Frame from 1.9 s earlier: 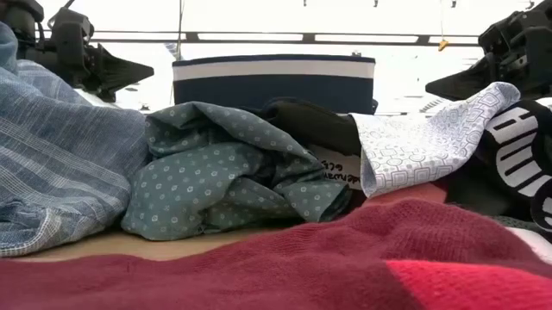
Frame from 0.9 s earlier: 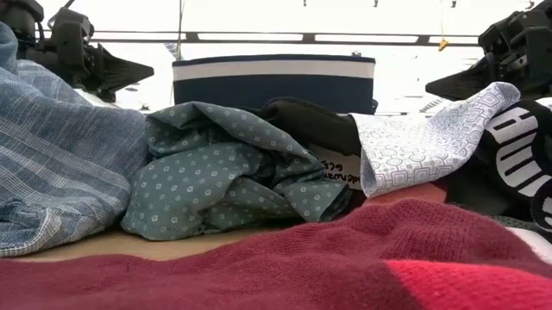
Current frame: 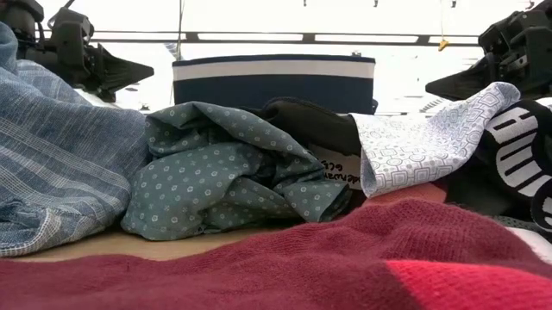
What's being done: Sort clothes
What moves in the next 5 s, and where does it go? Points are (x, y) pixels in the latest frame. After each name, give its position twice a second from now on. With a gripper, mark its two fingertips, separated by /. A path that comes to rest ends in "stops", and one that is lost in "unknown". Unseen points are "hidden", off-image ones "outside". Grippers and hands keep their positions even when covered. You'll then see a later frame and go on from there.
white geometric-print garment: (438, 143) (438, 143) (438, 143) (438, 143) (438, 143) (438, 143) (438, 143) (438, 143) (438, 143) (437, 141) (417, 109)
robot's left gripper: (152, 72)/(152, 71) (152, 72)/(152, 71) (152, 72)/(152, 71) (152, 72)/(152, 71) (152, 92)/(152, 92) (152, 99)/(152, 99) (151, 99)/(151, 99) (152, 99)/(151, 98) (152, 94)/(152, 94) stops
robot's right gripper: (425, 90)/(424, 91) (425, 90)/(424, 91) (425, 90)/(424, 91) (425, 90)/(424, 91) (425, 90)/(424, 91) (420, 97)/(419, 97) (415, 62)/(415, 63) (444, 54)/(444, 54) (486, 107)/(482, 111) (461, 142)/(461, 142) (402, 7)/(402, 7)

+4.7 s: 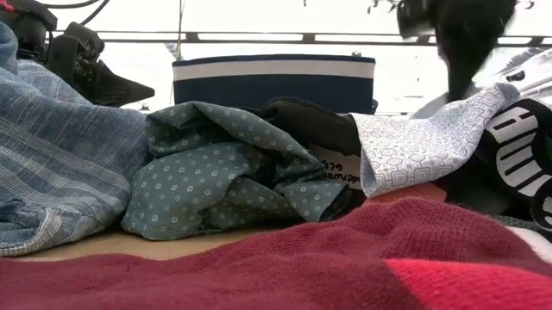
white geometric-print garment: (436, 139) (405, 89) (321, 56) (305, 60) (312, 68) (319, 74) (326, 81) (328, 83) (328, 83) (323, 80) (309, 69)
robot's right gripper: (449, 100)/(449, 100) outside outside outside (291, 51)/(291, 52) (295, 77)/(302, 81) (333, 52)/(338, 59) (349, 26)/(353, 31) (407, 67)/(412, 72) (363, 104)/(368, 109) (327, 2)/(327, 3)

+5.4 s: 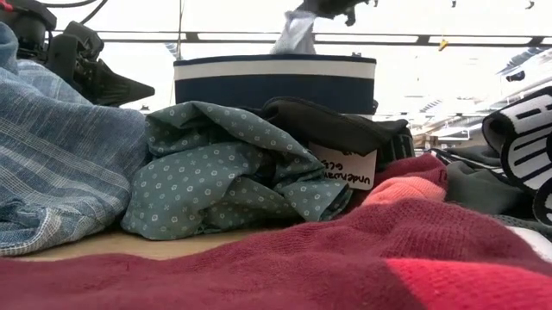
white leaf-print garment: hidden hidden hidden hidden hidden hidden (513, 121) (450, 99) (374, 79) (309, 62) (293, 53)
dark underwear with Puma waistband: (509, 165) (509, 165) (509, 165) (509, 165) (509, 165) (508, 166) (511, 168) (508, 176) stops
robot's right gripper: (293, 15)/(293, 15) (301, 65)/(303, 66) (338, 36)/(345, 41) (440, 63)/(450, 68) outside outside (540, 112)/(541, 113) (430, 29)/(431, 29) outside outside outside

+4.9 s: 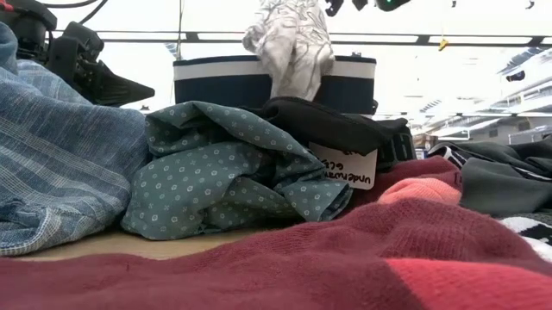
white leaf-print garment: (292, 49) (298, 67) (298, 70) (298, 70) (298, 70) (298, 70) (298, 68) stops
robot's right gripper: outside (280, 42)/(281, 42) (296, 95)/(298, 97) (295, 94)/(303, 101) (293, 48)/(300, 59) (286, 40)/(293, 51) (263, 100)/(270, 107) (274, 136)/(282, 140) (277, 59)/(284, 65) (311, 30)/(317, 36) (372, 25)/(380, 27)

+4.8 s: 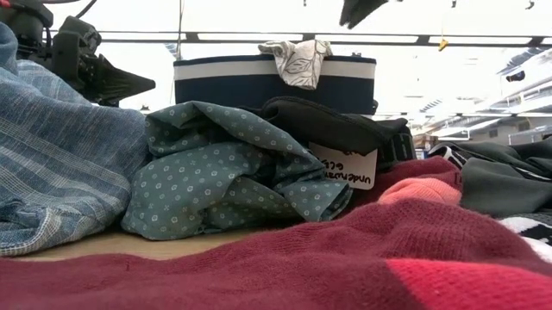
robot's right gripper: (343, 26)/(350, 29) (413, 36)/(420, 39) (408, 87)/(411, 92) (345, 68)/(347, 73) (336, 62)/(338, 67) (336, 62)/(338, 67) (336, 64)/(338, 69) (332, 58)/(335, 63) (331, 67)/(334, 72) (316, 116)/(320, 122) (294, 105)/(302, 111)

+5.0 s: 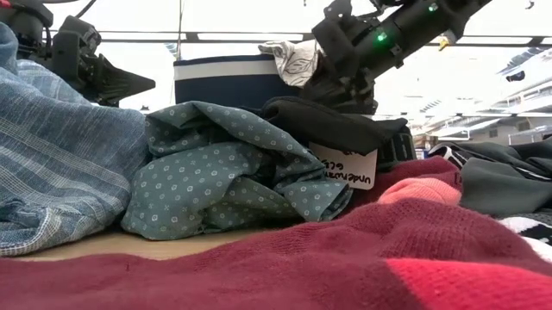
white leaf-print garment: (298, 64) (292, 52) (304, 56) (317, 69) hidden hidden hidden hidden hidden hidden hidden
robot's right gripper: (294, 105)/(302, 110) (278, 52)/(287, 53) (296, 36)/(307, 37) (298, 57)/(307, 64) (310, 64)/(311, 65) (319, 35)/(327, 45) (345, 47)/(353, 55) (389, 35)/(396, 44) (447, 74)/(450, 86) (464, 141)/(466, 150) (452, 172)/(452, 172)

